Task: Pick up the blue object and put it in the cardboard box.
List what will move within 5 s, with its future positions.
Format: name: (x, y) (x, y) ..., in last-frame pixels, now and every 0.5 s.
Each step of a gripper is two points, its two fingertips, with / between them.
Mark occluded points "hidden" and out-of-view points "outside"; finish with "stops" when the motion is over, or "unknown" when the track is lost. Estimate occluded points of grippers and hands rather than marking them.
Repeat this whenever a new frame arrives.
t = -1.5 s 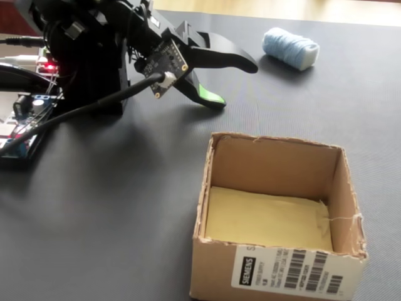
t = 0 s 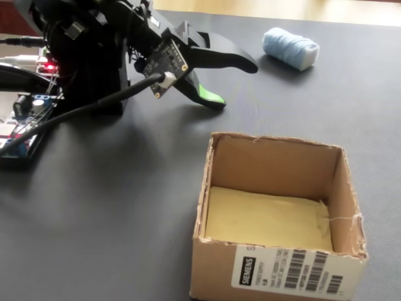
black and green gripper: (224, 105)/(256, 70) (224, 105)/(256, 70) (224, 105)/(256, 70) (223, 100)/(254, 64) (222, 95)/(251, 57) (216, 83)/(242, 44) (209, 74)/(230, 33) (230, 61)/(236, 37) (270, 45)/(254, 49) (298, 36)/(266, 61) (299, 41)/(271, 61)

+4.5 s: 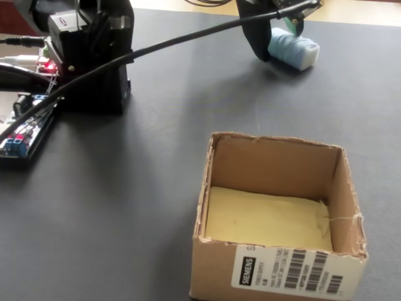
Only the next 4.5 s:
light blue thread spool: (291, 49) (291, 48) (290, 46) (292, 74) (295, 101) (297, 129) (291, 213) (293, 197) stops
black and green gripper: (298, 36)/(266, 61) (299, 41)/(271, 61) (293, 43)/(274, 58) (296, 75)/(289, 82) (299, 106)/(305, 106) (302, 137)/(320, 130) (303, 152)/(320, 147) (293, 140)/(320, 120) (296, 69)/(325, 21) (239, 98)/(268, 60)

